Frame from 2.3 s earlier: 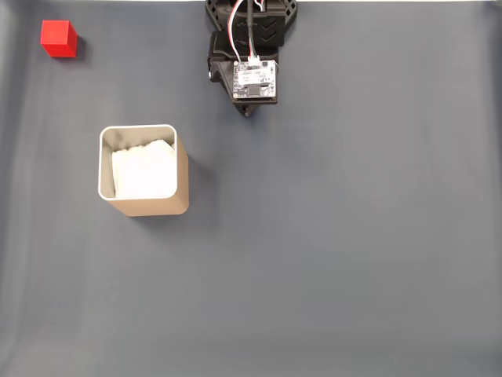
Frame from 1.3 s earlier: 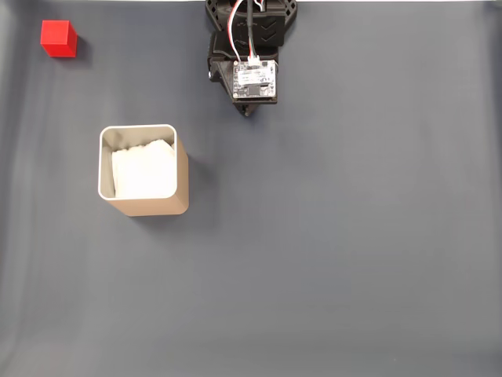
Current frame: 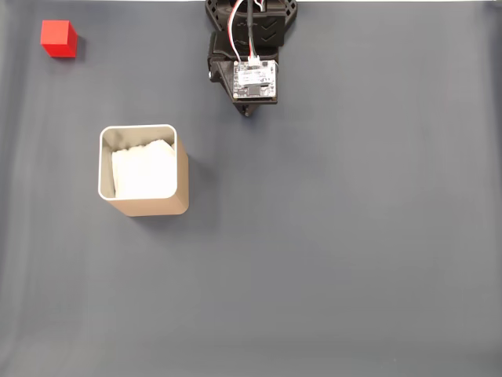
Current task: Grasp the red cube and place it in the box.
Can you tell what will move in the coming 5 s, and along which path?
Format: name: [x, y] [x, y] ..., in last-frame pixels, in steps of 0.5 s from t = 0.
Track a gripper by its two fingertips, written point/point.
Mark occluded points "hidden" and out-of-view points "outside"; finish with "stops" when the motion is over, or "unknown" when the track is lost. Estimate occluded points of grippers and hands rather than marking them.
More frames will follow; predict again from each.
black robot gripper: [245, 114]/[248, 115] [242, 133]/[246, 135] [245, 147]/[251, 148] [187, 134]/[192, 139] [115, 94]/[120, 99] [80, 57]/[84, 56] [71, 35]/[74, 34] [67, 16]/[65, 39] [66, 8]/[60, 50] [64, 9]/[56, 63] [61, 13]/[49, 70]

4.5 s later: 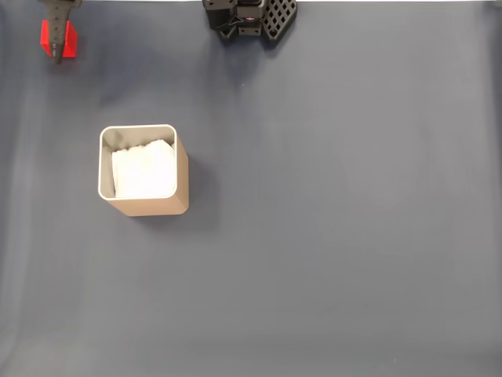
red cube: [59, 38] [59, 38] [59, 38] [59, 38] [59, 38] [59, 38] [59, 37] [59, 34] [59, 36] [57, 39] [25, 36]
black robot gripper: [64, 9]/[56, 63] [61, 13]/[49, 70] [58, 14]/[45, 70] [57, 17]/[44, 71] [64, 21]/[49, 76] [66, 24]/[51, 79] [68, 26]/[56, 74] [68, 26]/[63, 59] [66, 29]/[65, 58] [63, 31]/[66, 60] [31, 30]/[38, 60]

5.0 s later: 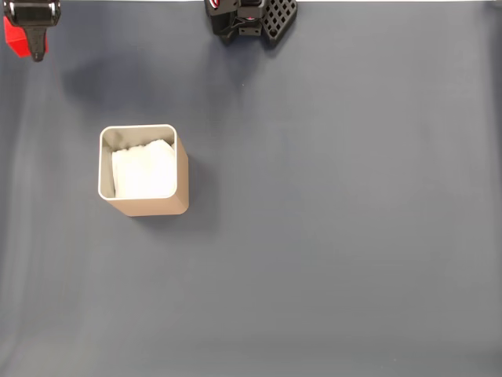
red cube: [25, 36] [34, 53] [50, 73] [98, 107] [146, 141] [138, 139] [128, 138] [142, 166] [151, 182] stops
black robot gripper: [31, 30]/[38, 60] [34, 45]/[52, 77] [44, 64]/[74, 96] [86, 99]/[123, 126] [128, 135]/[173, 156] [120, 134]/[165, 156] [111, 130]/[155, 156] [113, 132]/[171, 165] [113, 134]/[186, 172] [112, 132]/[187, 171] [111, 131]/[162, 164]

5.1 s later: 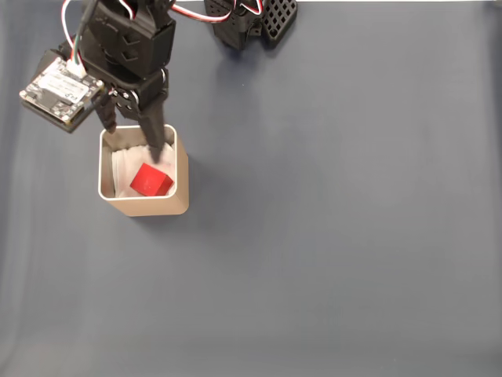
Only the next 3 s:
black robot gripper: [111, 131]/[156, 162] [170, 134]/[190, 148] [216, 131]/[222, 134] [236, 121]/[242, 123] [238, 118]/[242, 119] stops

